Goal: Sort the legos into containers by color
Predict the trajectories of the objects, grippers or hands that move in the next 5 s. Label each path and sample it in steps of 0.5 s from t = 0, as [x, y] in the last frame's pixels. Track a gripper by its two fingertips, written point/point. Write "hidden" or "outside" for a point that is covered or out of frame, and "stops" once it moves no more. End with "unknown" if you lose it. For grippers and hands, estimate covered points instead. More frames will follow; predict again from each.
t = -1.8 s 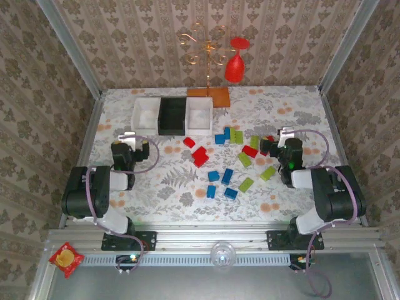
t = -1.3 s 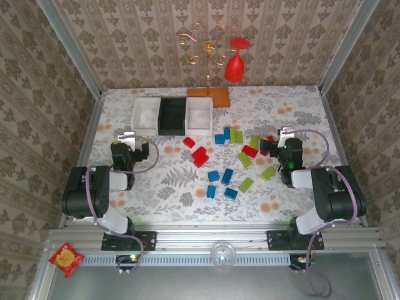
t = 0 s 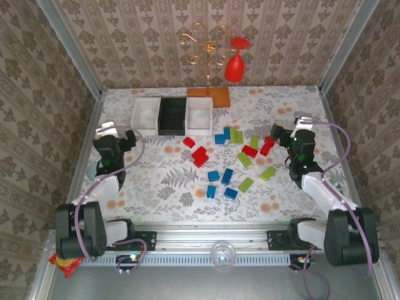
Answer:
white bin: [146, 116] [146, 116] [146, 116] [151, 117] [158, 118] stops
black bin: [172, 116] [172, 116] [172, 116] [178, 117] [185, 117] stops
white bin: [199, 116] [199, 116] [199, 116] [205, 116] [212, 116] stops
robot's left gripper: [104, 136]/[126, 130] [134, 128]/[153, 123] [127, 114]/[143, 107] [144, 117]/[157, 114] [136, 123]/[154, 119] [178, 144]/[194, 144] [181, 143]/[196, 143] [181, 141]/[196, 141] [180, 142]/[190, 141] [179, 141]/[192, 140] [176, 144]/[185, 143]
robot's right gripper: [279, 125]/[301, 130] [230, 138]/[251, 136] [218, 144]/[238, 140] [224, 148]/[244, 144] [216, 155]/[234, 149] [219, 149]/[238, 143] [221, 155]/[239, 149] [220, 155]/[237, 149] stops

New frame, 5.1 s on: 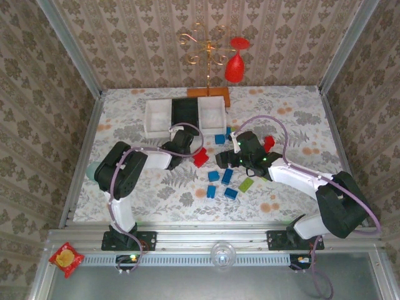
red lego brick: [199, 152] [199, 152] [199, 152] [199, 152] [199, 152] [199, 152] [196, 154] [188, 153] hidden [162, 116] [157, 123]
robot's left gripper: [175, 146]/[183, 145] [175, 146]/[182, 146] [151, 117]/[158, 115] [152, 112]/[164, 110] [178, 135]/[193, 138] [200, 140]/[213, 148] [194, 144]/[205, 151] [182, 146]/[194, 150] [177, 152]/[185, 155] [161, 129]/[168, 129] [149, 116]/[161, 117]
robot's right gripper: [219, 157]/[237, 152] [219, 157]/[237, 152] [215, 160]/[232, 153] [216, 156]/[234, 149] [224, 151]/[243, 145] [228, 152]/[247, 147] [227, 152]/[246, 147] [226, 153]/[245, 148] [226, 153]/[244, 148] [223, 155]/[242, 149] [221, 156]/[240, 150]

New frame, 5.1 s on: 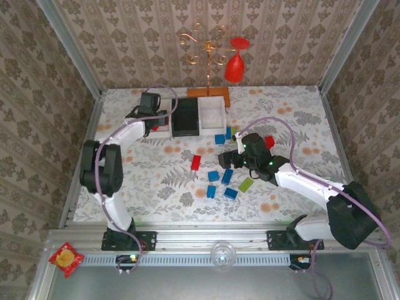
red lego brick: hidden hidden hidden hidden hidden hidden [249, 151] hidden [241, 142] stops
green lego brick: hidden hidden hidden hidden hidden [244, 159] [243, 158] [239, 154] [236, 151] stops
robot's left gripper: [148, 116]/[162, 116] [184, 154]/[199, 158] [191, 162]/[202, 165] [178, 150]/[185, 151] [156, 120]/[164, 119] [150, 115]/[166, 113] [165, 130]/[180, 130] stops
robot's right gripper: [221, 157]/[240, 151] [223, 153]/[242, 147] [223, 155]/[242, 147] [223, 155]/[241, 148] [224, 155]/[243, 149] [239, 151]/[258, 151] [241, 155]/[259, 158] [236, 146]/[254, 149] [239, 147]/[255, 150] [247, 149]/[259, 151] [244, 149]/[256, 151]

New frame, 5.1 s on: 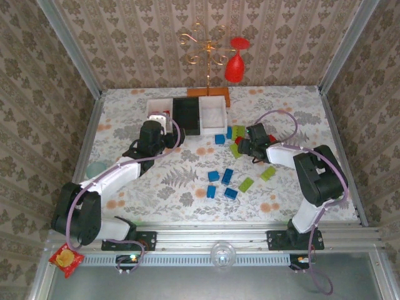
red lego brick: [241, 142] hidden hidden hidden hidden hidden [184, 120] [161, 115] stops
robot's left gripper: [165, 131]/[181, 130] [165, 132]/[181, 132] [165, 131]/[181, 131] [164, 131]/[180, 131] [164, 131]/[180, 131] [163, 133]/[180, 133] [137, 142]/[153, 138] [133, 146]/[150, 141] [146, 147]/[163, 145] [194, 164]/[208, 173] [211, 169]/[220, 182]
robot's right gripper: [243, 147]/[255, 149] [240, 142]/[253, 144] [237, 140]/[252, 141] [237, 141]/[248, 142] [240, 142]/[248, 142] [238, 145]/[245, 145] [180, 126]/[185, 125] [158, 119]/[165, 119] [173, 123]/[184, 122] [238, 144]/[253, 143] [247, 150]/[265, 150]

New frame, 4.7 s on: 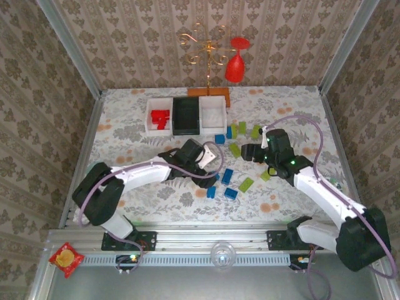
square blue lego brick: [213, 176] hidden hidden hidden hidden [185, 114] [185, 114] [185, 114] [185, 114] hidden hidden
square blue lego brick: [219, 139] [219, 139] [219, 139] [219, 139] [219, 139] hidden hidden hidden hidden [184, 123] [188, 121]
robot's left gripper: [201, 168]/[213, 180] [211, 171]/[218, 181] [201, 160]/[205, 164] [187, 111]/[193, 113] [179, 109]/[192, 112] [166, 121]/[182, 123] [162, 125]/[179, 127] [161, 131]/[177, 133] [148, 138]/[165, 137] [147, 139]/[165, 139] [158, 141]/[175, 142]
robot's right gripper: [245, 149]/[261, 148] [248, 151]/[265, 150] [245, 151]/[263, 150] [226, 165]/[245, 158] [220, 153]/[239, 149] [212, 143]/[226, 141] [214, 141]/[226, 139] [214, 143]/[223, 141] [184, 118]/[192, 116] [179, 116]/[192, 114] [215, 138]/[227, 137]

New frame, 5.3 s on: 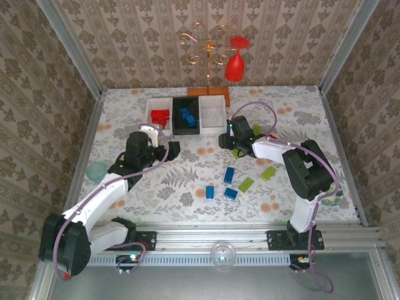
blue lego brick: [229, 131] [229, 131] hidden hidden hidden hidden hidden hidden [231, 130] [197, 121] [186, 124]
robot's left gripper: [161, 142]/[178, 144] [160, 142]/[177, 143] [159, 142]/[176, 143] [159, 142]/[177, 143] [159, 142]/[177, 143] [159, 142]/[177, 143] [159, 142]/[177, 143] [159, 142]/[177, 143] [159, 142]/[176, 143] [152, 144]/[170, 143] [152, 143]/[170, 143]
robot's right gripper: [222, 140]/[232, 140] [225, 138]/[234, 138] [224, 136]/[234, 135] [226, 135]/[233, 135] [227, 136]/[233, 135] [230, 140]/[236, 139] [233, 139]/[239, 138] [235, 138]/[240, 138] [239, 137]/[245, 137] [195, 125]/[200, 124] [187, 121]/[195, 120]

